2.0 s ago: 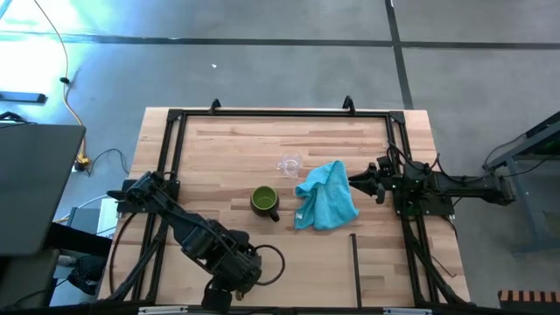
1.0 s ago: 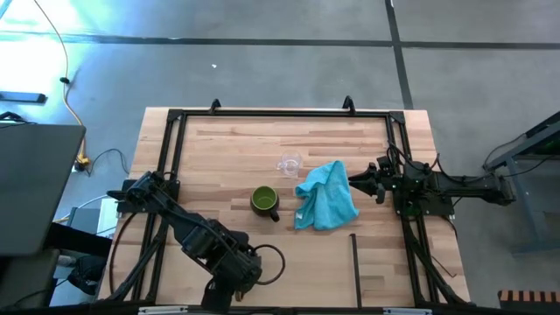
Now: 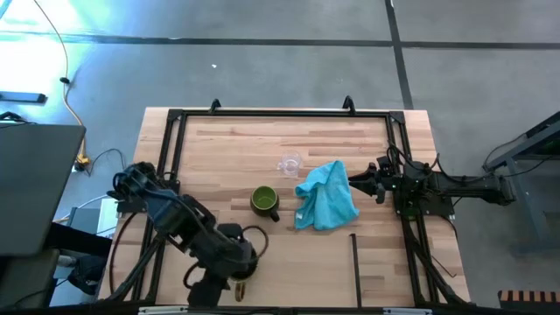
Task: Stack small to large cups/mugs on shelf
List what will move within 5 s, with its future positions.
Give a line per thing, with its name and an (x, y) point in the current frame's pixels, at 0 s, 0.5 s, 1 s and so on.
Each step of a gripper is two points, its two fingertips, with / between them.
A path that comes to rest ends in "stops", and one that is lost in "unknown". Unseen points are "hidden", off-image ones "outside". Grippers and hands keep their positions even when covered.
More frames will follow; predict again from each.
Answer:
robot's left gripper: (234, 275)/(229, 290) (233, 263)/(228, 278) (234, 224)/(226, 240) (213, 176)/(207, 195) (215, 156)/(213, 174) (207, 152)/(207, 168) (200, 148)/(202, 160) (199, 140)/(203, 151) (206, 153)/(209, 163) (209, 160)/(213, 171) (219, 173)/(222, 183)
robot's right gripper: (349, 183)/(348, 179) (348, 183)/(348, 179) (348, 181)/(348, 177) (348, 178)/(348, 175) (352, 174)/(351, 169) (355, 171)/(353, 166) (361, 167)/(358, 161) (354, 169)/(352, 163) (330, 159)/(330, 153) (307, 164)/(307, 158) (289, 169)/(290, 163)

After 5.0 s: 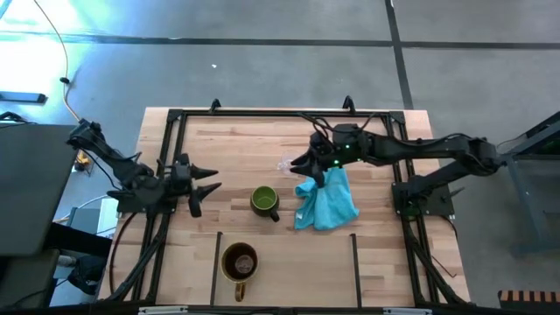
robot's left gripper: (219, 173)/(222, 183) (220, 179)/(221, 186) (233, 176)/(233, 181) (235, 175)/(234, 179) (223, 172)/(221, 177) stops
robot's right gripper: (289, 169)/(290, 163) (283, 169)/(284, 163) (285, 173)/(285, 167) (286, 171)/(286, 165) (284, 182)/(284, 175) (272, 190)/(272, 184) (264, 189)/(264, 182) (265, 189)/(265, 182) (261, 187)/(261, 179) (260, 191)/(260, 184) (263, 192)/(263, 185)

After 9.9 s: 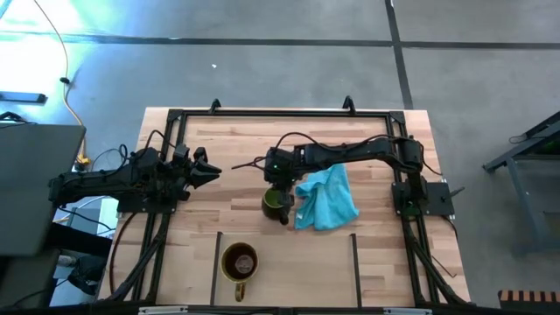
dark mug with green interior: (276, 204) (278, 201) (280, 191) (282, 190) (283, 189) (285, 190) (284, 187) (286, 184) (287, 183) (289, 186) (291, 190)
robot's right gripper: (273, 188)/(273, 188) (276, 185)/(276, 185) (280, 177)/(280, 177) (282, 175)/(282, 175) (283, 172)/(283, 172) (285, 174)/(285, 174) (284, 170)/(284, 170) (288, 167)/(288, 167) (290, 165)/(290, 165) (292, 168)/(292, 168) (294, 171)/(294, 171)

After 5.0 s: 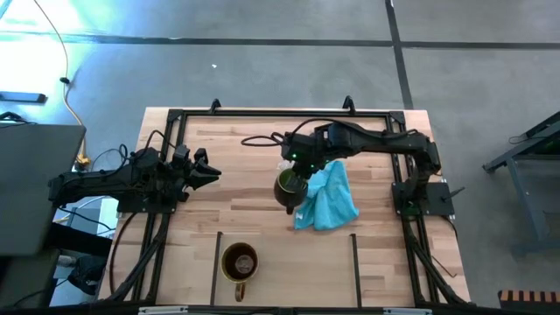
dark mug with green interior: (291, 190) (292, 193) (293, 198) (293, 210) (293, 222) (293, 234) (294, 242) (291, 257) (289, 266) stops
robot's right gripper: (294, 171)/(294, 171) (296, 180)/(296, 180) (299, 177)/(299, 177) (301, 189)/(301, 189) (298, 201)/(298, 201) (299, 211)/(299, 211) (299, 220)/(299, 220) (298, 232)/(298, 232) (294, 241)/(294, 241) stops

